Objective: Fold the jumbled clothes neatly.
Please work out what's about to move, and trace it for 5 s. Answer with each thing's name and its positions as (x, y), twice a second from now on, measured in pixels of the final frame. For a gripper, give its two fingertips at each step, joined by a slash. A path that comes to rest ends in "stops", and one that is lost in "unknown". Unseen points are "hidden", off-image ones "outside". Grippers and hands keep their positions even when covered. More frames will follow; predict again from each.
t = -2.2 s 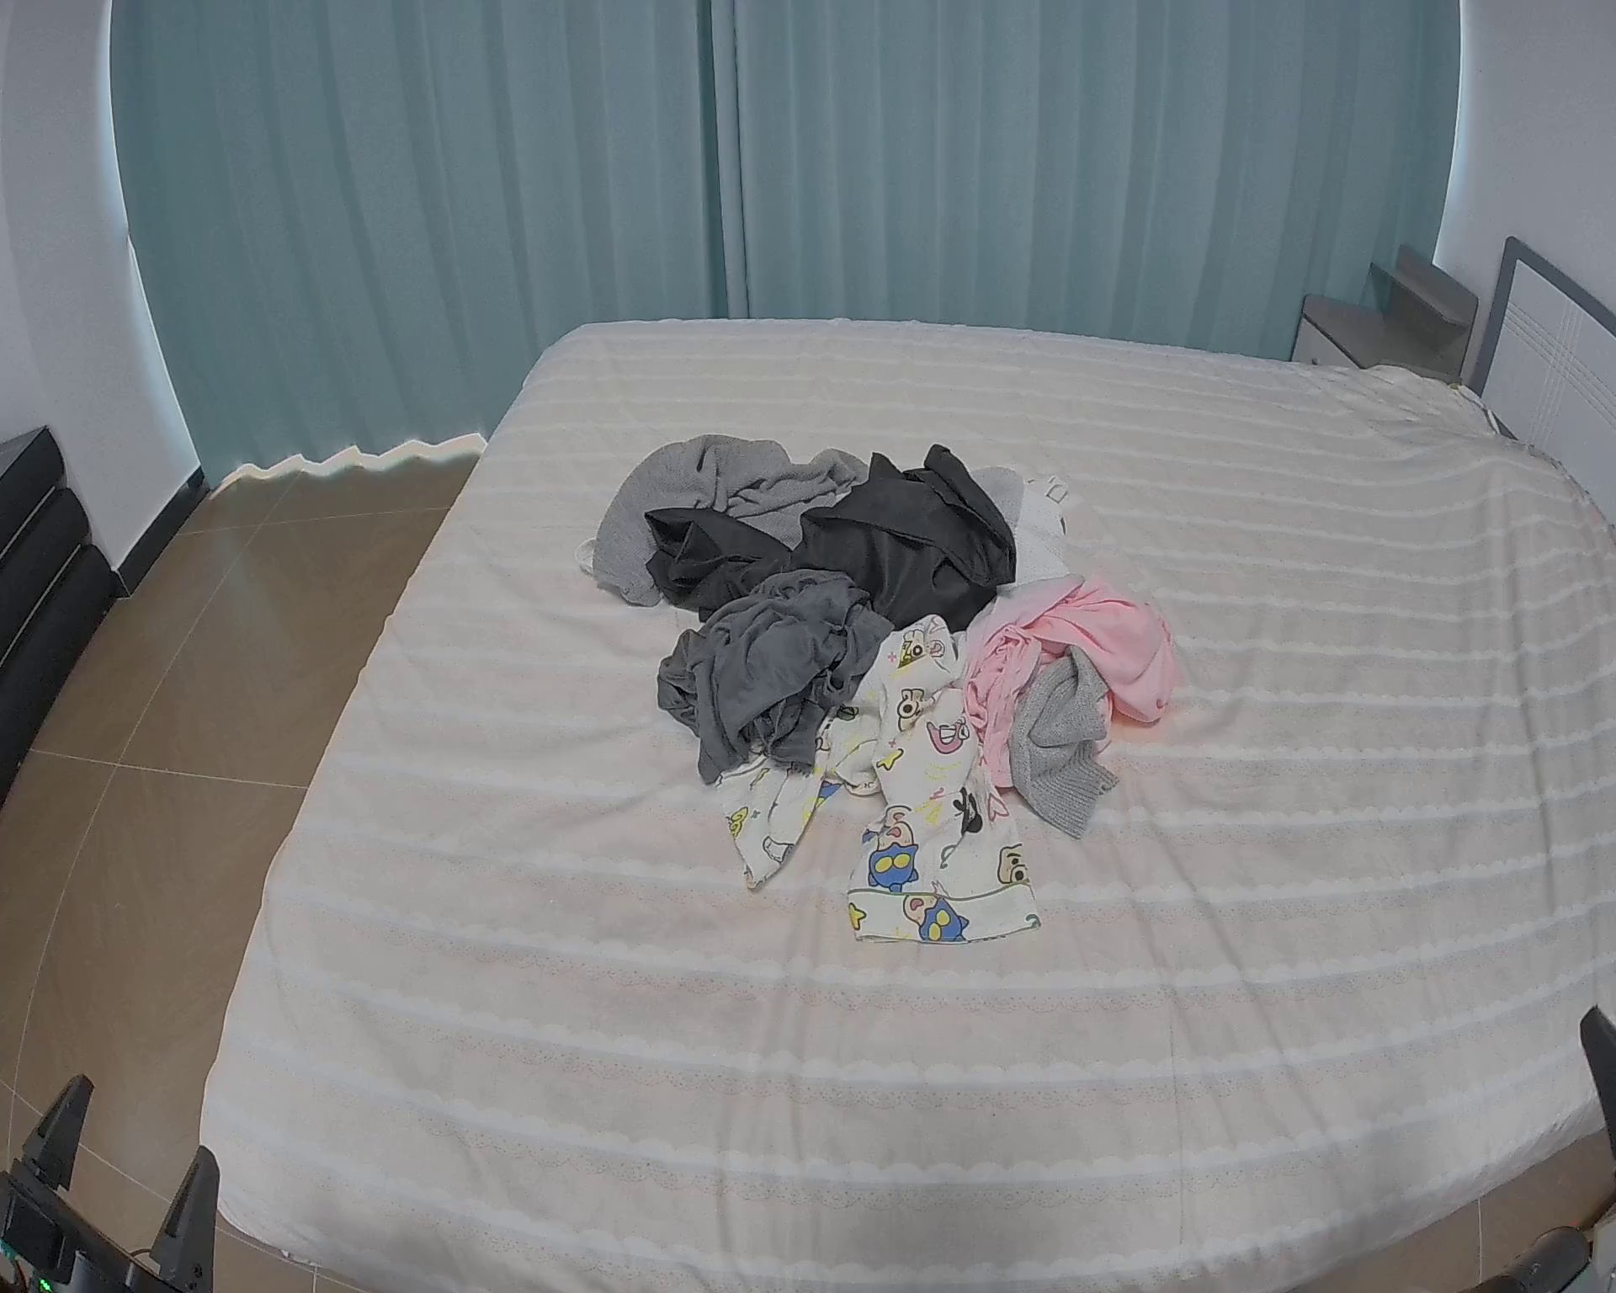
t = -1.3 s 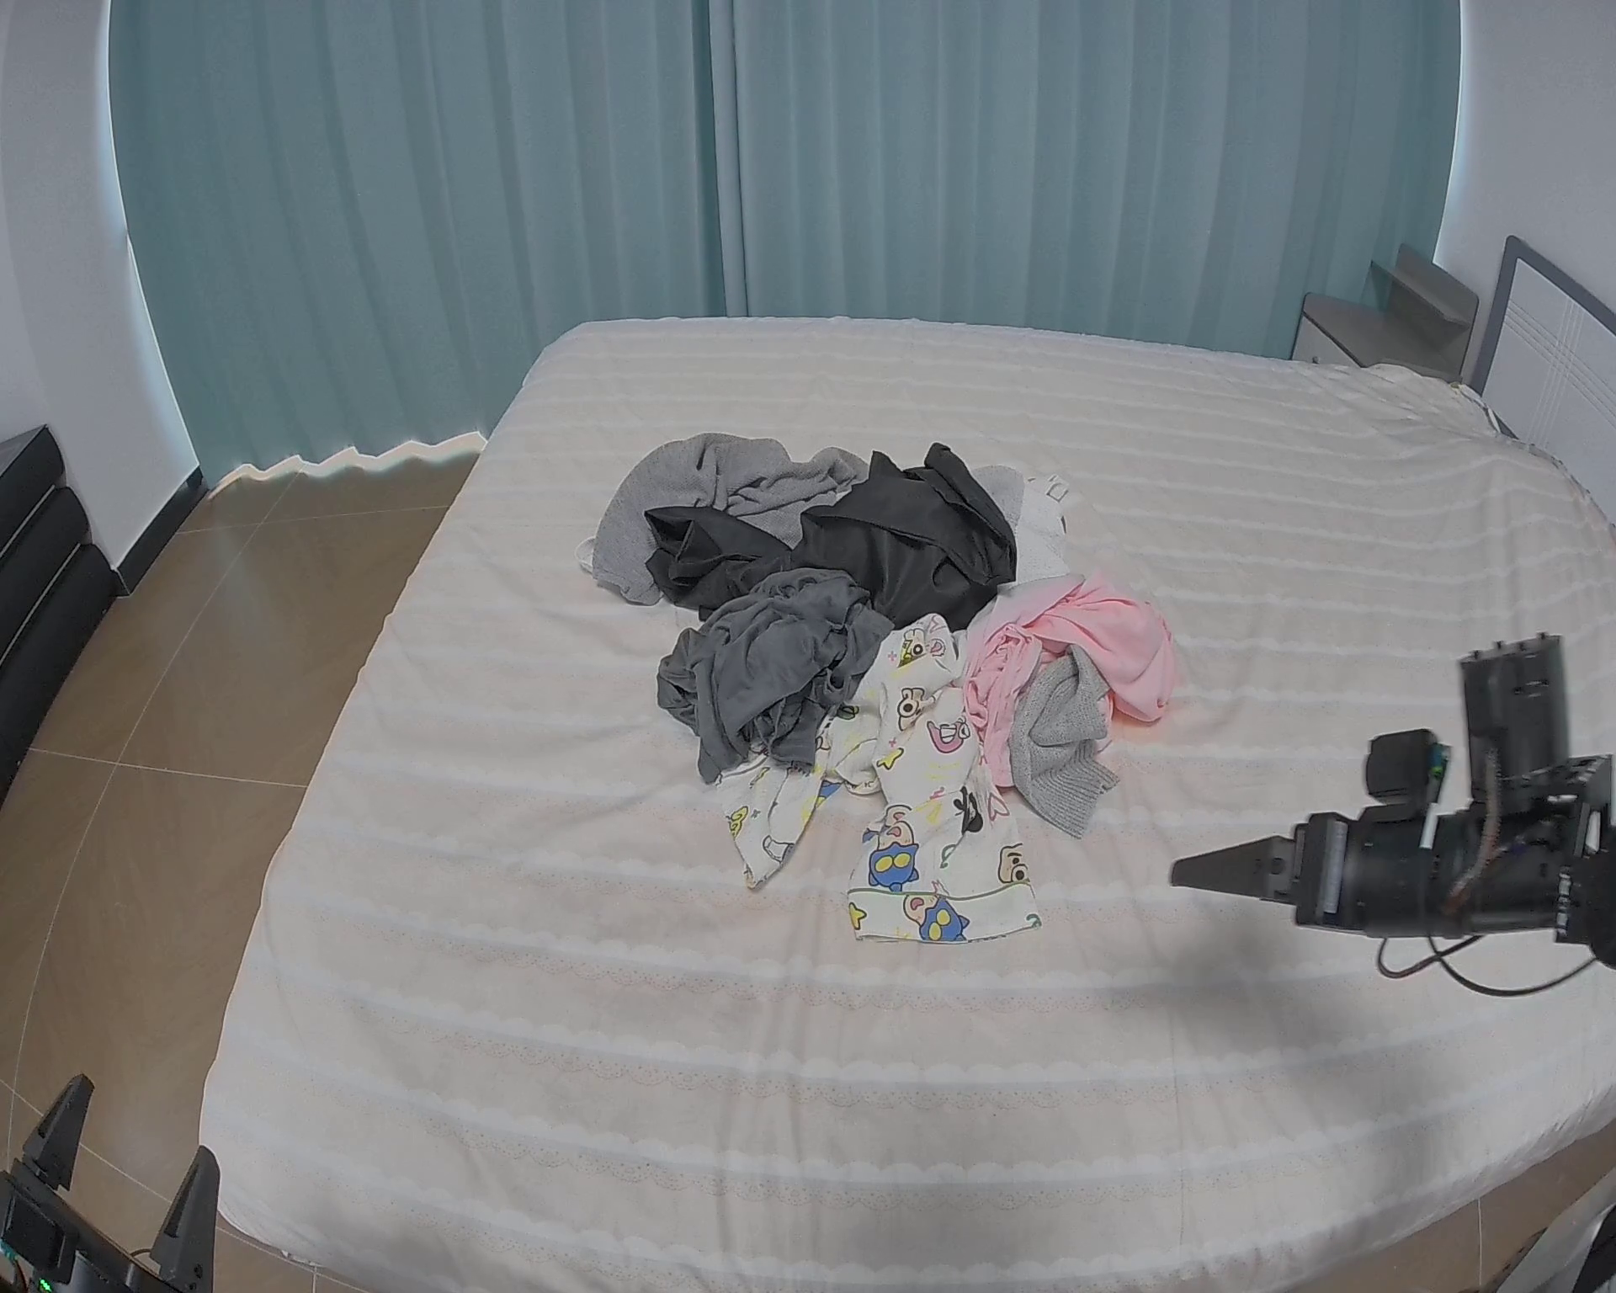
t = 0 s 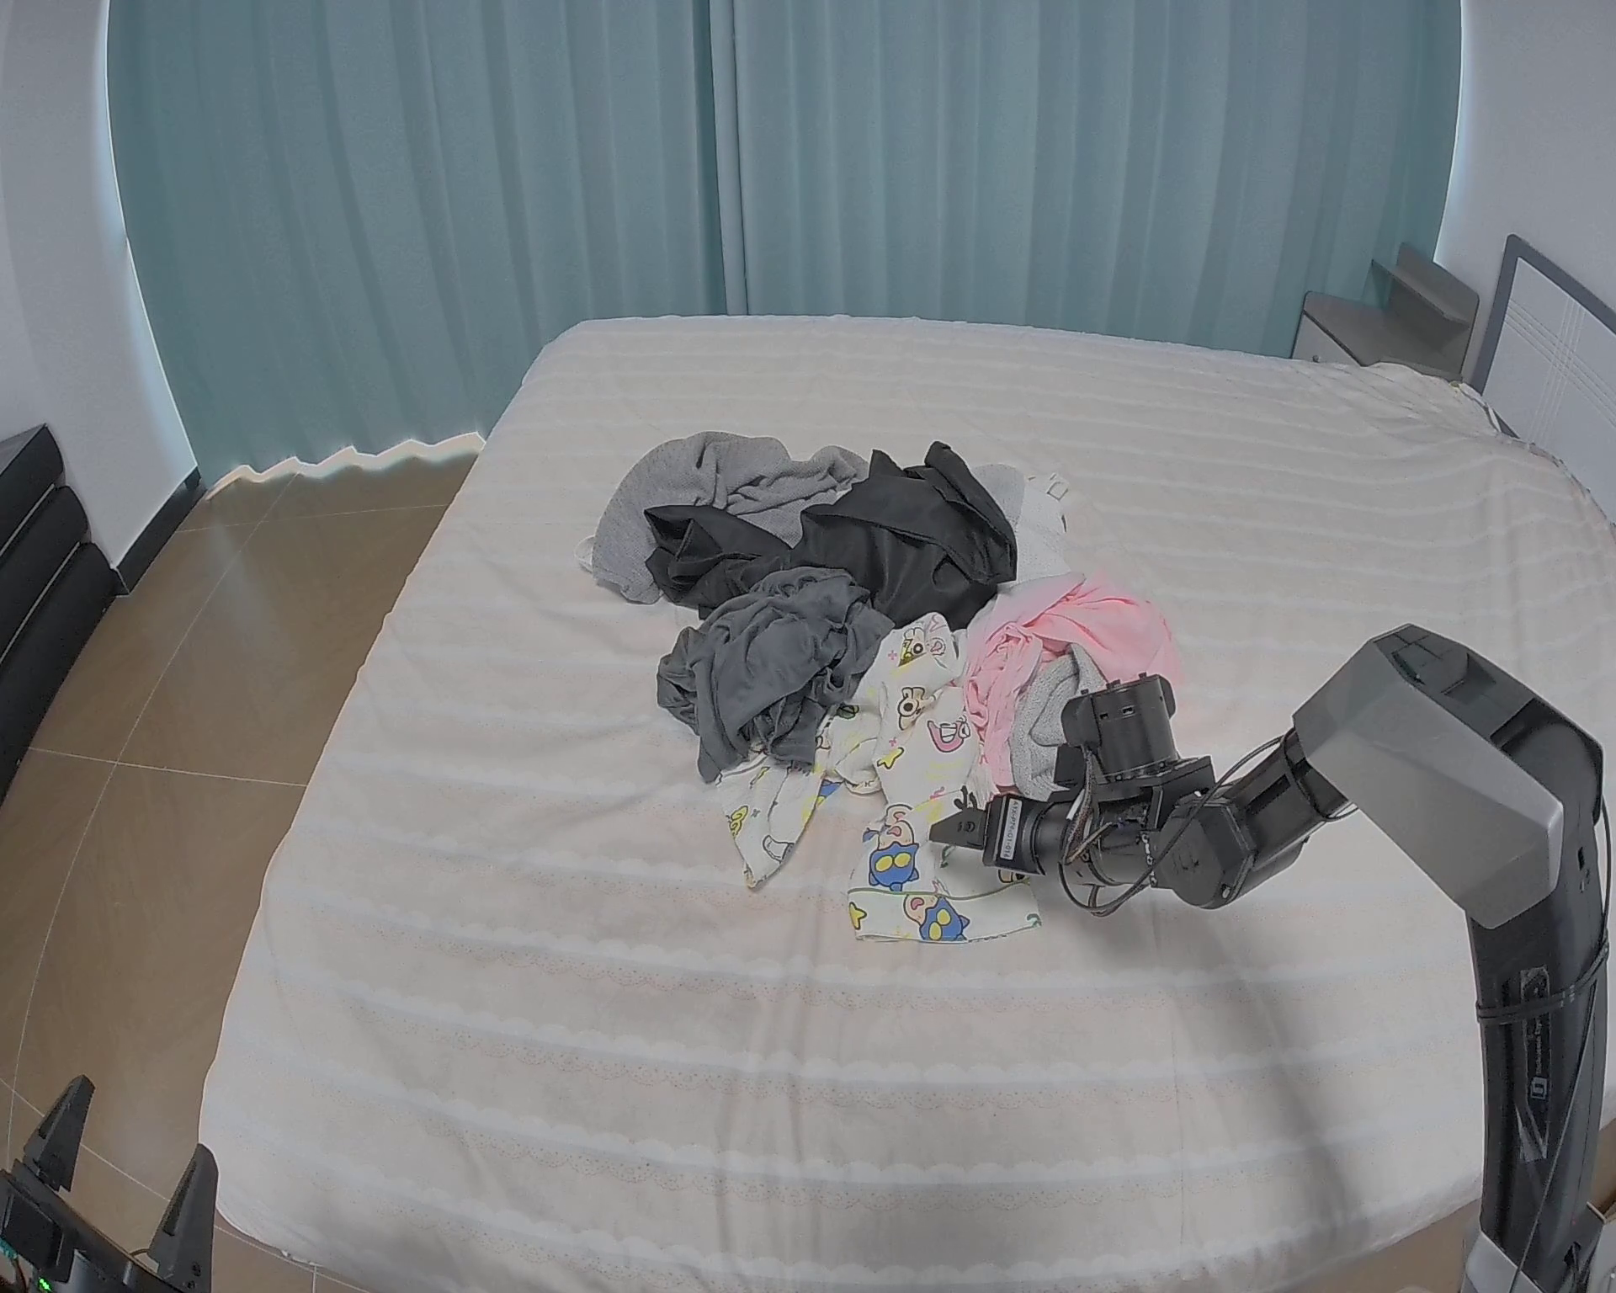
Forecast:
white cartoon-print pajama shirt: (896, 783) (896, 783) (898, 792) (919, 821) (942, 829) (966, 818) (990, 807) (1020, 745) (986, 650) (862, 574) (756, 529)
robot's left gripper: (87, 1089)/(198, 1157) (87, 1089)/(198, 1157) (86, 1089)/(198, 1157) (86, 1088)/(199, 1157) (65, 1070)/(173, 1141) outside/(102, 1107) (300, 971)/(401, 1125) (495, 983)/(588, 1111) (619, 1135)/(699, 1274) (669, 1091)/(765, 1242) (747, 1021)/(870, 1133)
robot's right gripper: (934, 818)/(1029, 840) (900, 834)/(995, 852) (950, 880)/(955, 880) (994, 939)/(999, 939) (1045, 925)/(1050, 924) (1088, 822)/(1092, 821) (1167, 545)/(1169, 547) (1237, 280)/(1235, 287) (1060, 128)/(1063, 138) (916, 8)/(922, 18) outside

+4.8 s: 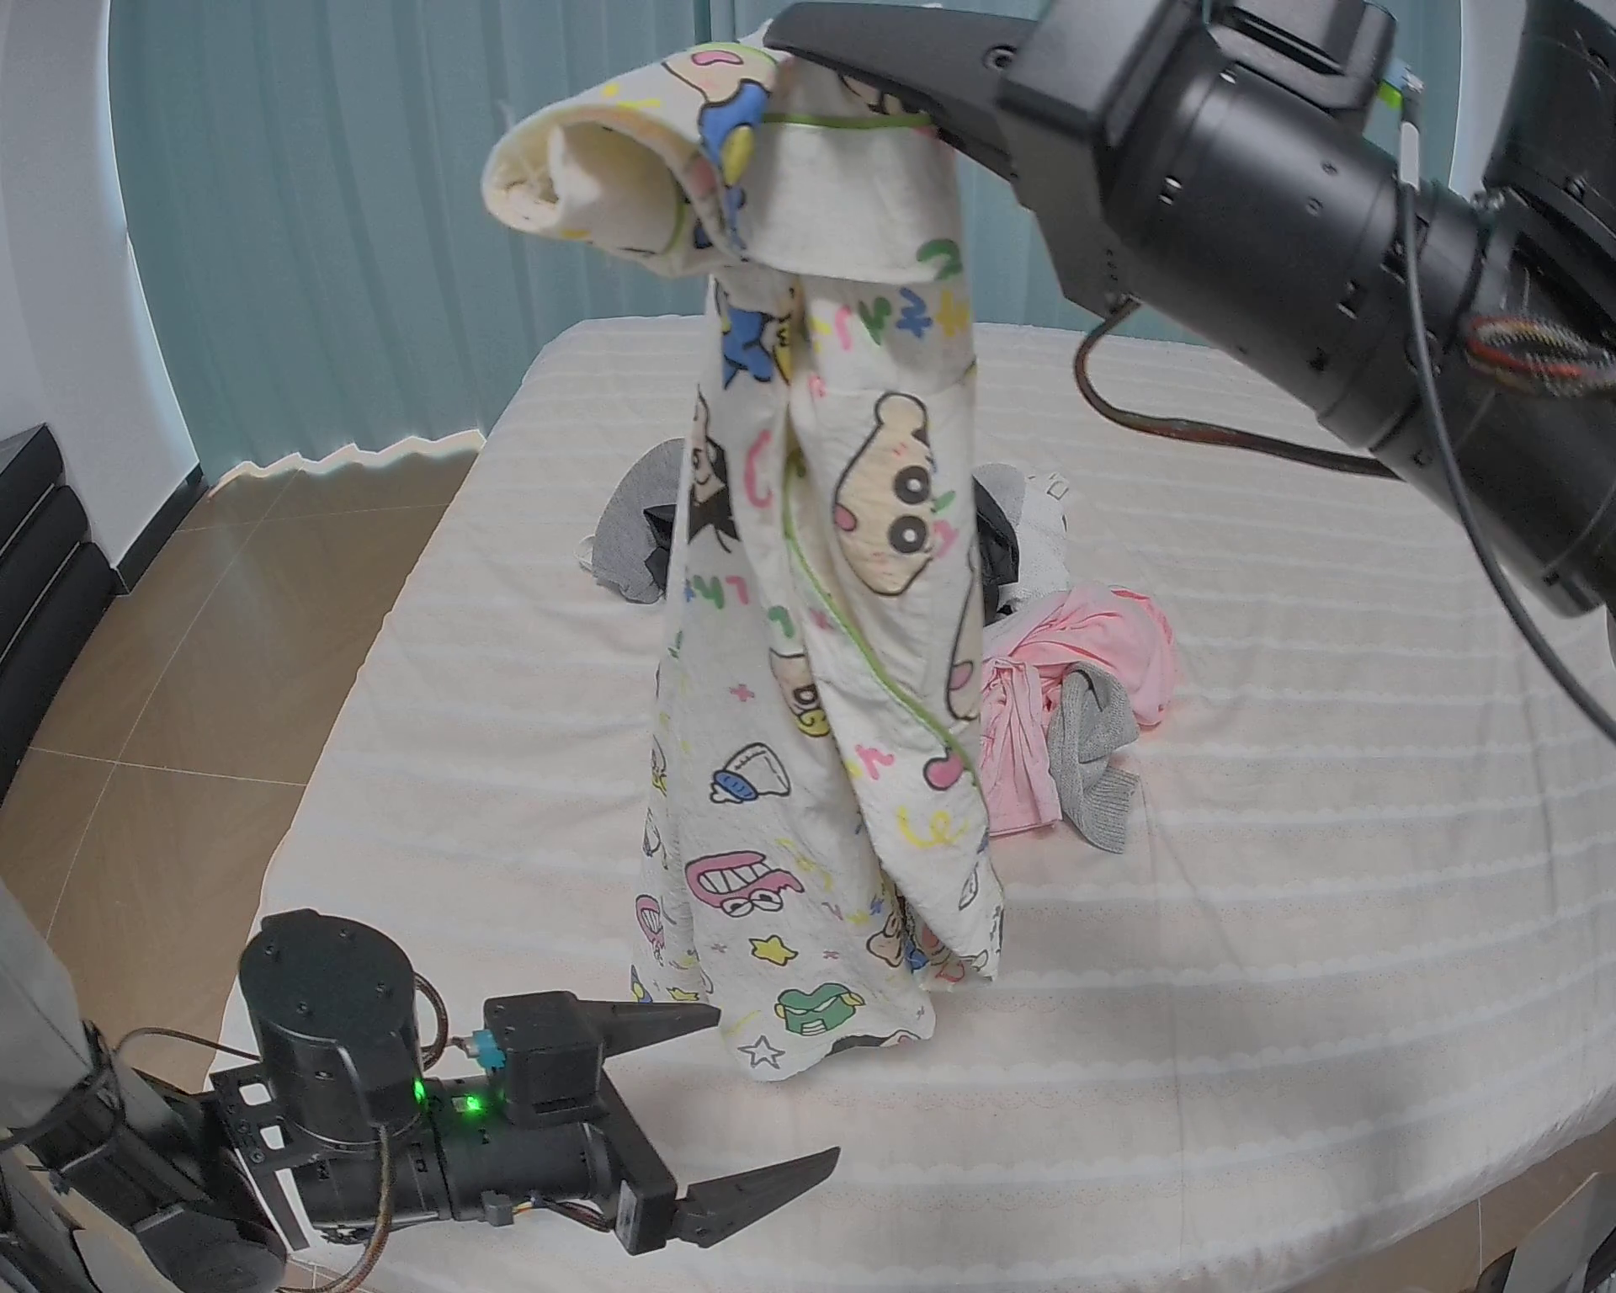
white cartoon-print pajama shirt: (798, 540) (740, 512) (755, 488) (781, 484) (824, 505) (856, 521) (853, 525) (877, 576) (934, 689) (1006, 651) (1028, 596)
robot's left gripper: (709, 1018)/(823, 1154) (747, 969)/(887, 1046) (735, 912)/(883, 954) (699, 892)/(846, 923) (648, 891)/(796, 917) (604, 904)/(756, 932) (648, 911)/(717, 923) (647, 979)/(654, 980) (564, 877)/(571, 878) (458, 649)/(466, 648) (355, 379)/(363, 377)
robot's right gripper: outside outside outside outside outside outside/(923, 0) (924, 5)/(929, 15) (995, 73)/(999, 82) (1115, 234)/(1119, 241) (1298, 205)/(1300, 212) (1458, 55)/(1459, 63)

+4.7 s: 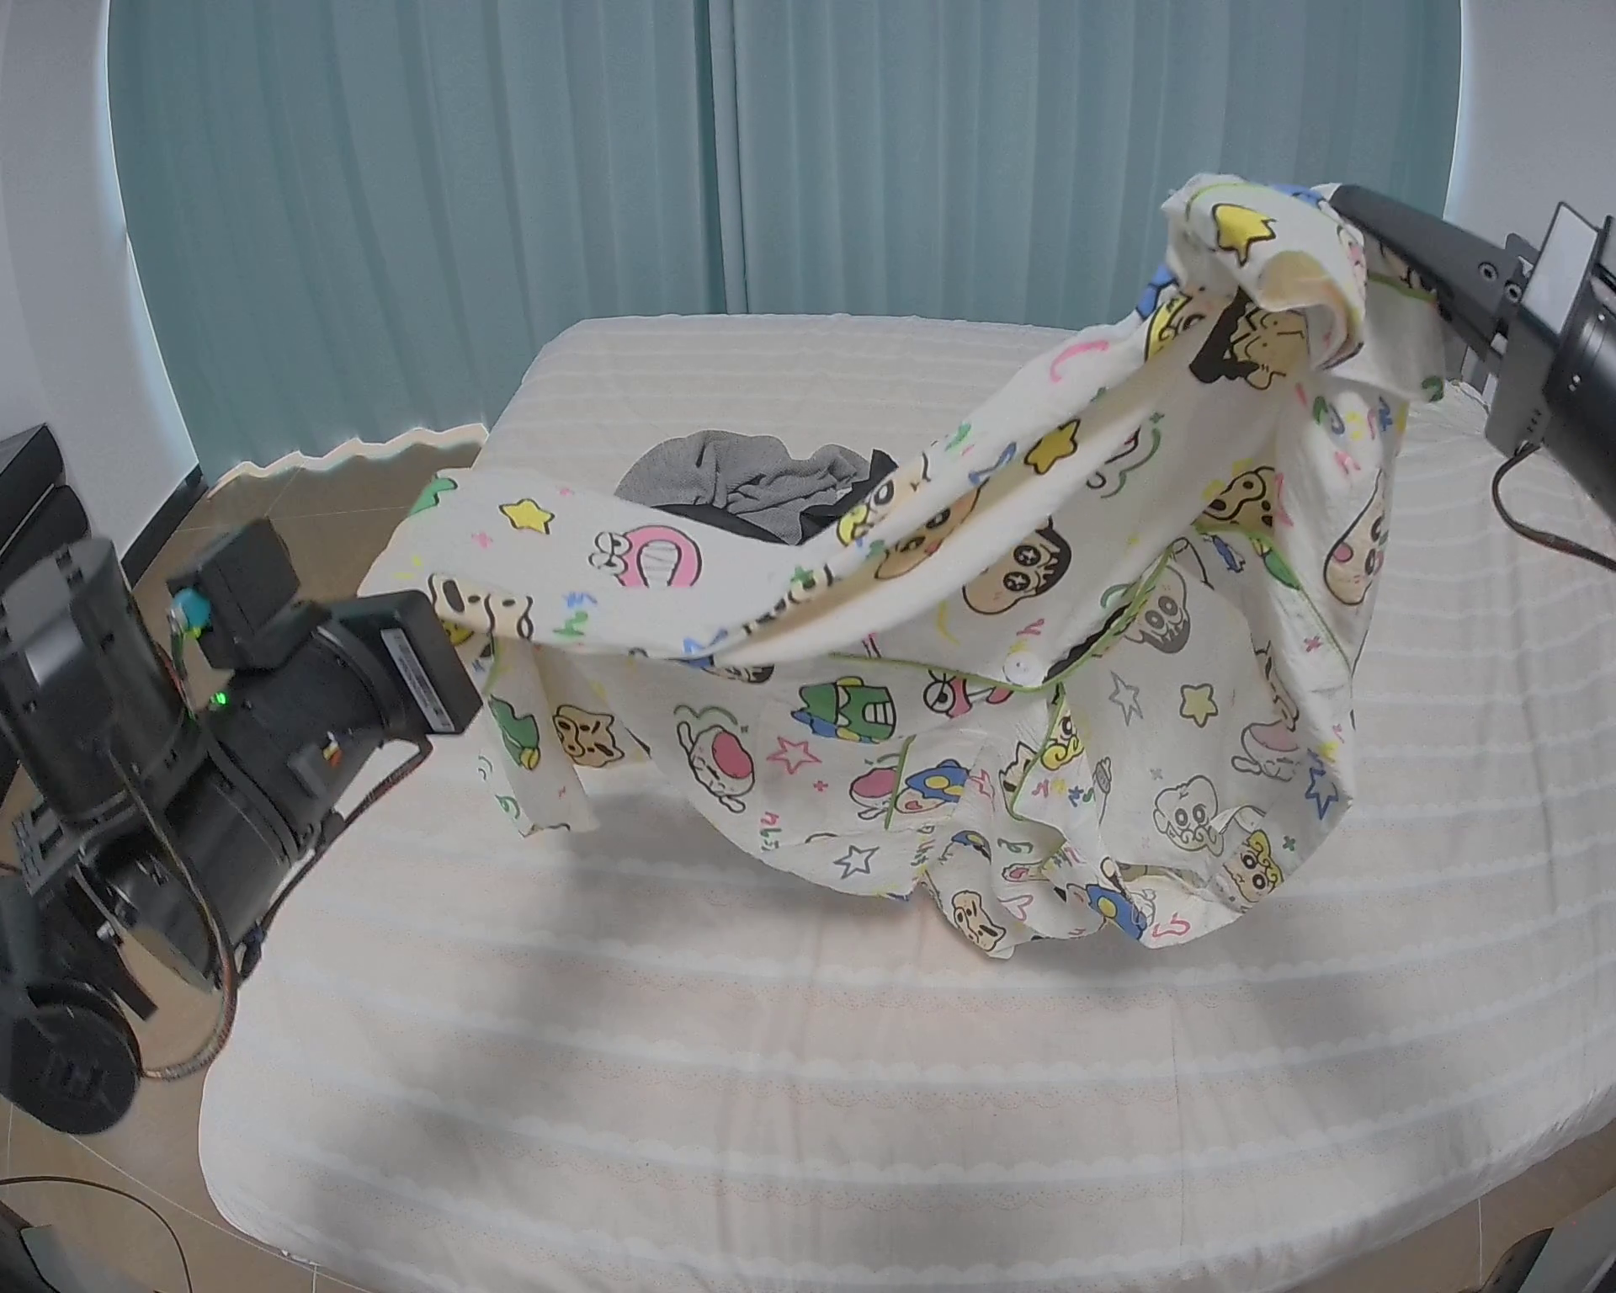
white cartoon-print pajama shirt: (1035, 619) (1023, 581) (1010, 543) (1010, 556) (1004, 611) (997, 634) (1000, 642) (1009, 652) (1018, 662) (1037, 673) (1036, 679)
robot's left gripper: (430, 542)/(438, 541) (332, 349)/(340, 346) (328, 410)/(335, 408) (332, 447)/(339, 445) (326, 484)/(333, 482) (331, 491)/(338, 489) (341, 496)/(348, 494) (344, 497)/(351, 496) (353, 499)/(361, 497) (371, 505)/(378, 504) (373, 515)/(380, 513)
robot's right gripper: (1357, 164)/(1359, 172) (1501, 38)/(1501, 45) (1516, 93)/(1515, 101) (1506, 144)/(1505, 152) (1496, 172)/(1495, 180) (1490, 196)/(1489, 204) (1487, 218)/(1486, 226) (1494, 216)/(1494, 223) (1524, 236)/(1522, 243) (1546, 236)/(1545, 242) (1546, 251)/(1544, 257)

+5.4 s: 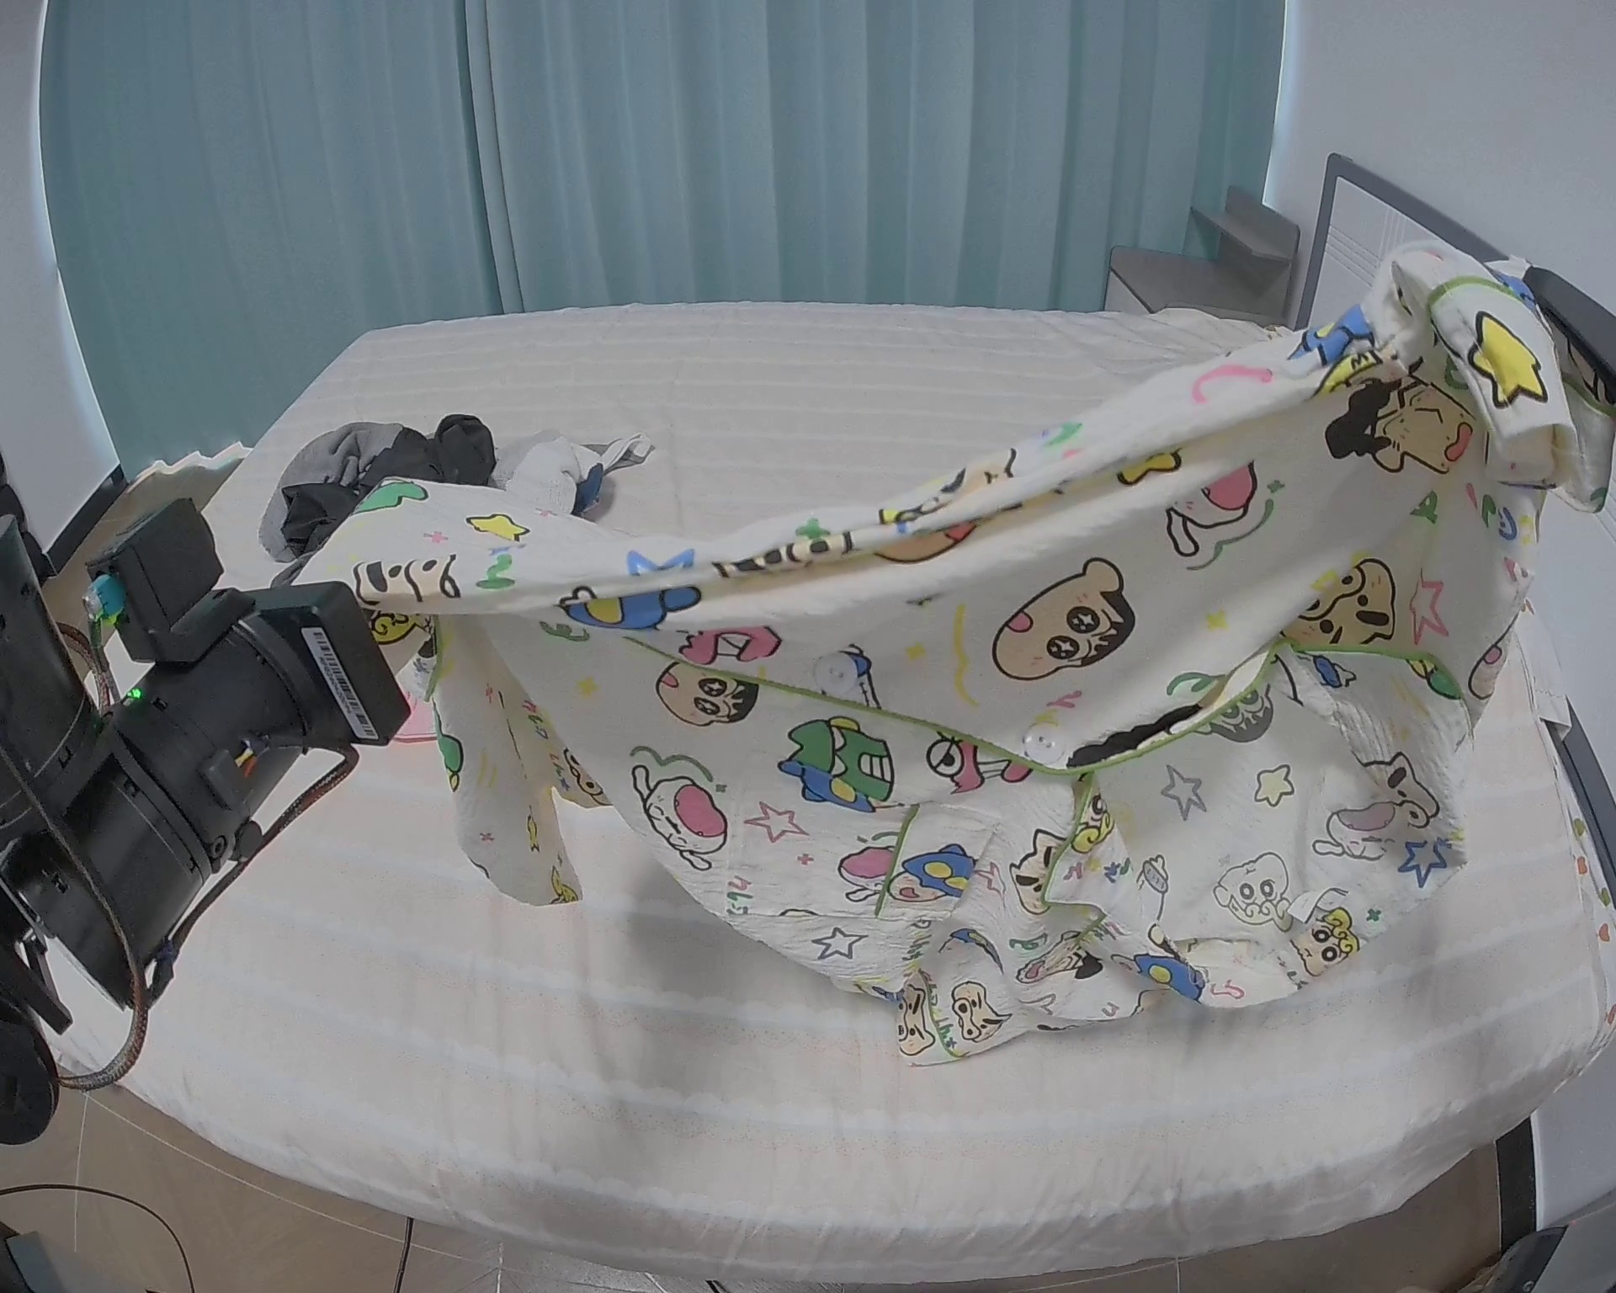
white cartoon-print pajama shirt: (1040, 687) (1052, 663) (1056, 737) (1038, 806) (1022, 835) (1020, 869) (1000, 912) (980, 943) (972, 965) (965, 975) (957, 975)
robot's left gripper: (375, 534)/(382, 533) (377, 551)/(384, 550) (373, 554)/(380, 553) (448, 672)/(456, 672) (503, 767)/(510, 767) (571, 752)/(578, 752) (651, 755)/(658, 755) (674, 790)/(680, 790) (691, 807)/(697, 806) (714, 810)/(719, 810) (670, 791)/(763, 772)
robot's right gripper: (1545, 252)/(1543, 258) (1569, 257)/(1566, 264) (1609, 251)/(1606, 258) (1497, 379)/(1496, 384) (1426, 467)/(1426, 471) (1366, 474)/(1368, 479) (1277, 537)/(1280, 540) (1224, 589)/(1227, 591) (1205, 620)/(1208, 623) (1191, 649)/(1195, 651) (1166, 648)/(1225, 684)

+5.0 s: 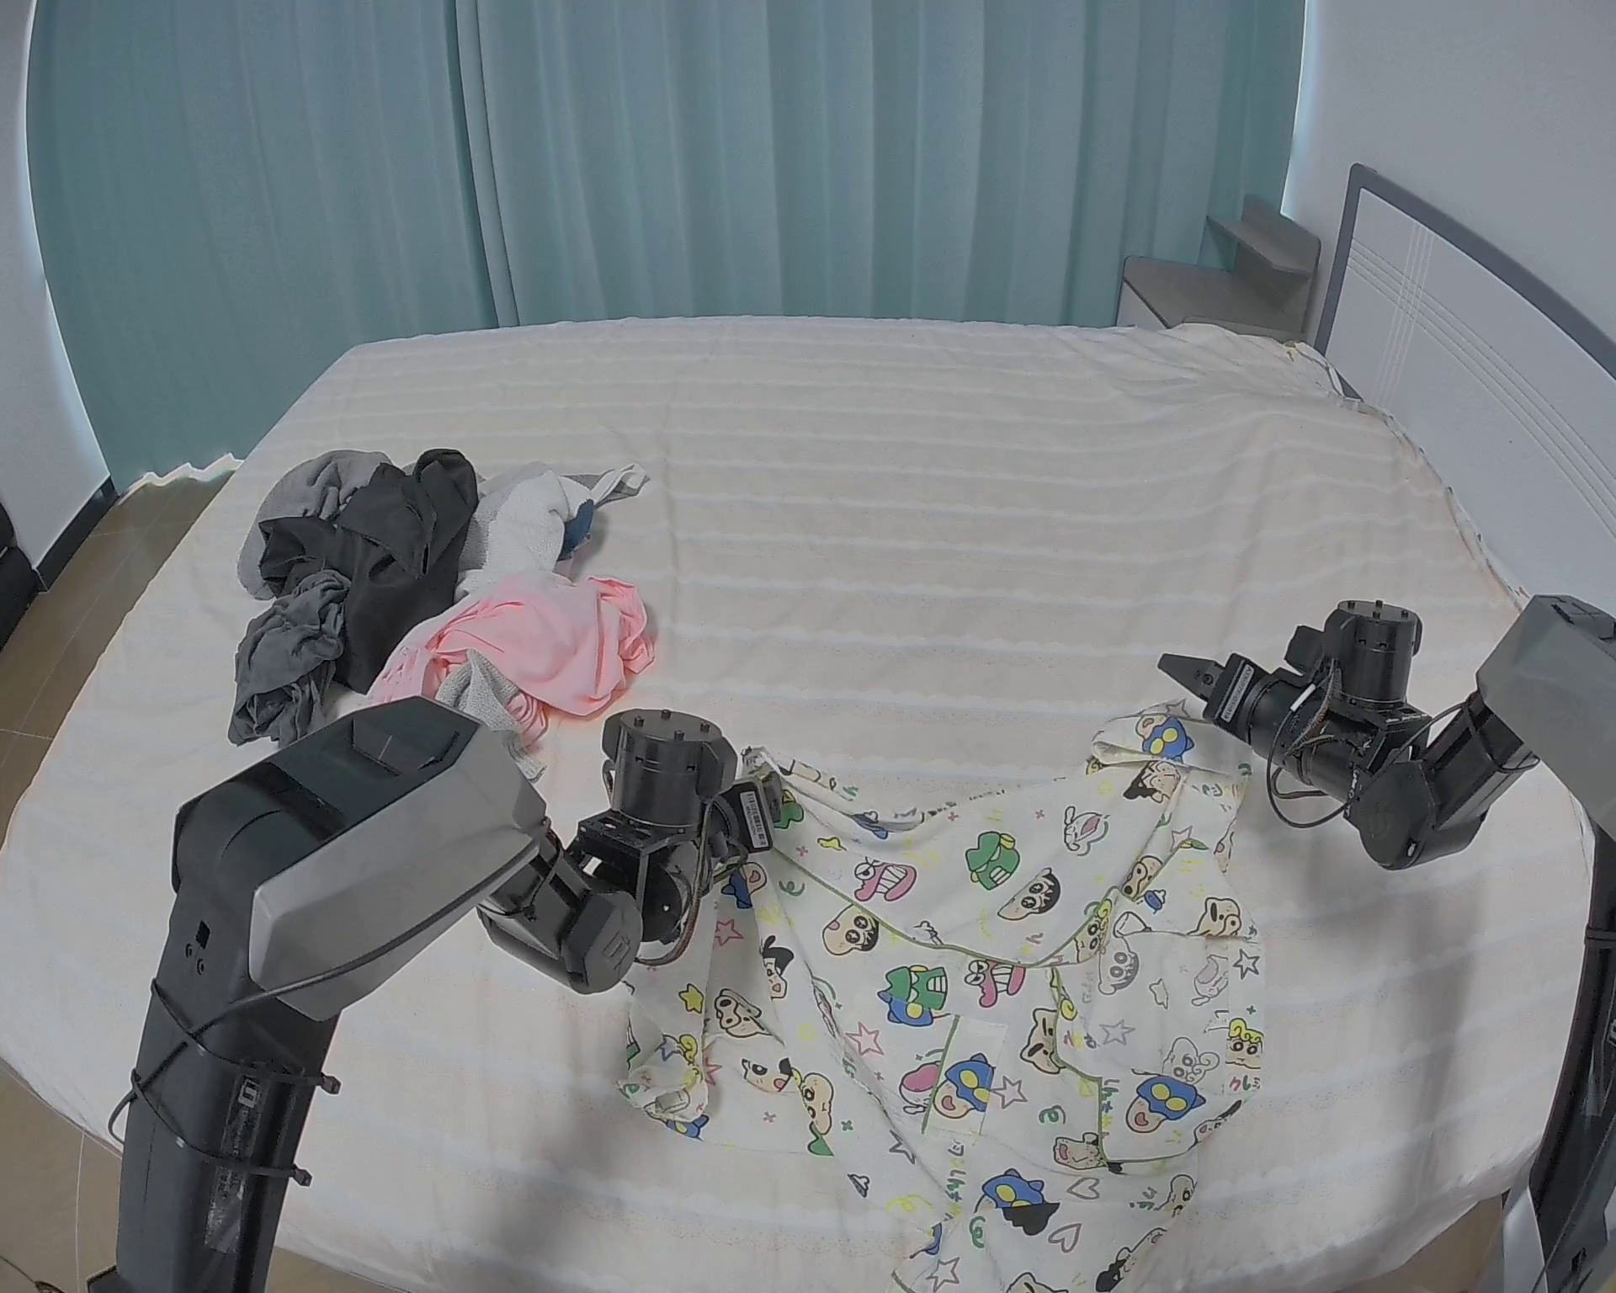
white cartoon-print pajama shirt: (957, 975) (952, 970) (952, 970) (952, 970) (952, 970) (952, 969) (946, 963) (933, 951) stops
robot's left gripper: (670, 791)/(763, 772) (616, 733)/(722, 698) (532, 664)/(631, 619) (581, 731)/(689, 714) (651, 762)/(762, 762) (699, 775)/(718, 776) (679, 678)/(684, 679) (654, 632)/(659, 632) (609, 632)/(699, 633) (587, 655)/(693, 652) (560, 787)/(672, 787)
robot's right gripper: (1166, 648)/(1225, 684) (1220, 608)/(1285, 657) (1272, 607)/(1334, 665) (1286, 650)/(1350, 713) (1258, 681)/(1326, 739) (1262, 684)/(1328, 744) (1260, 689)/(1325, 751) (1258, 699)/(1323, 760) (1254, 707)/(1320, 767) (1258, 716)/(1324, 775) (1267, 723)/(1332, 783)

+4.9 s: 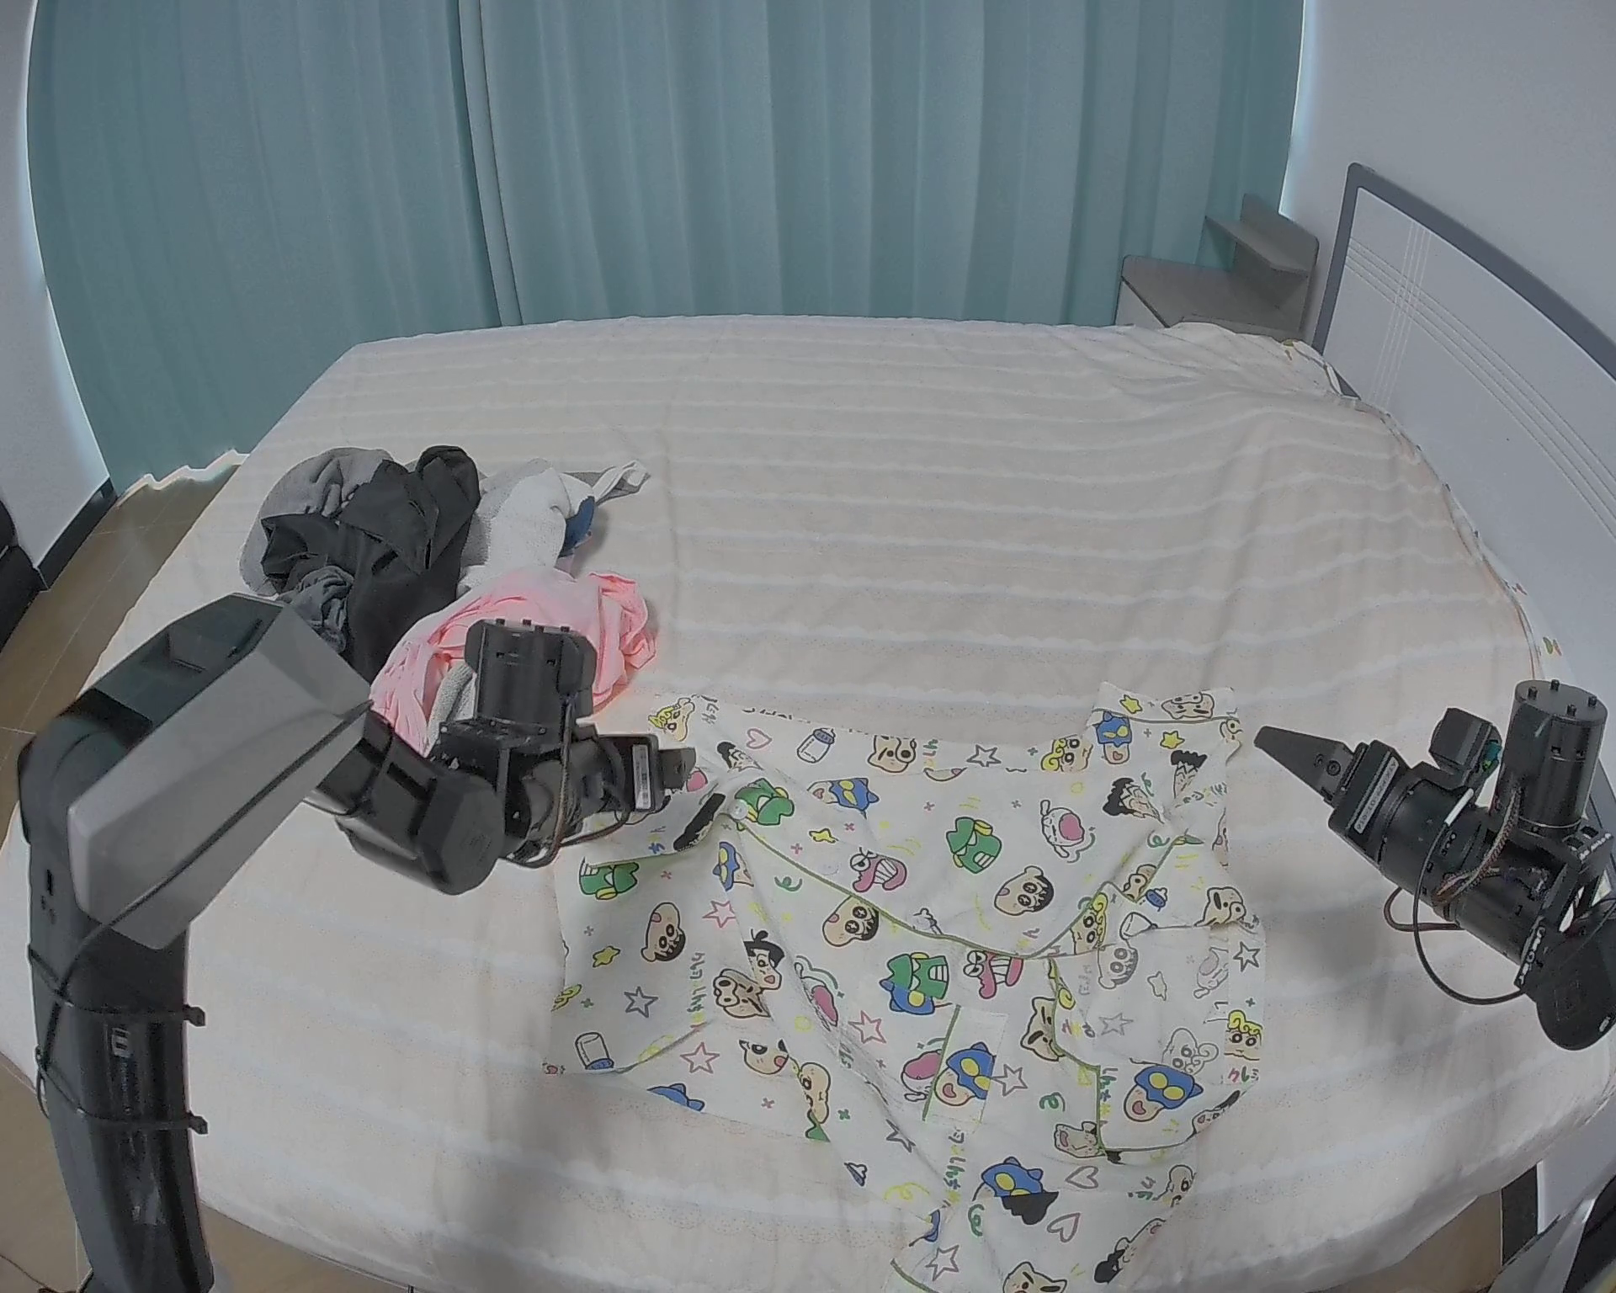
robot's left gripper: (568, 750)/(679, 749) (519, 972)/(631, 987) (498, 1069)/(603, 1106) (517, 1071)/(619, 1104) (538, 1033)/(640, 1067) (590, 1048)/(594, 1050) (537, 1060)/(542, 1061) (509, 1096)/(514, 1097) (487, 1118)/(491, 1119) (485, 1114)/(498, 1117) (484, 1083)/(578, 1104)
robot's right gripper: (1265, 721)/(1330, 781) (1269, 735)/(1334, 794) (1272, 753)/(1336, 810) (1272, 755)/(1336, 812) (1272, 752)/(1336, 810) (1272, 752)/(1337, 810) (1277, 749)/(1341, 807) (1283, 749)/(1346, 807) (1283, 759)/(1346, 817) stops

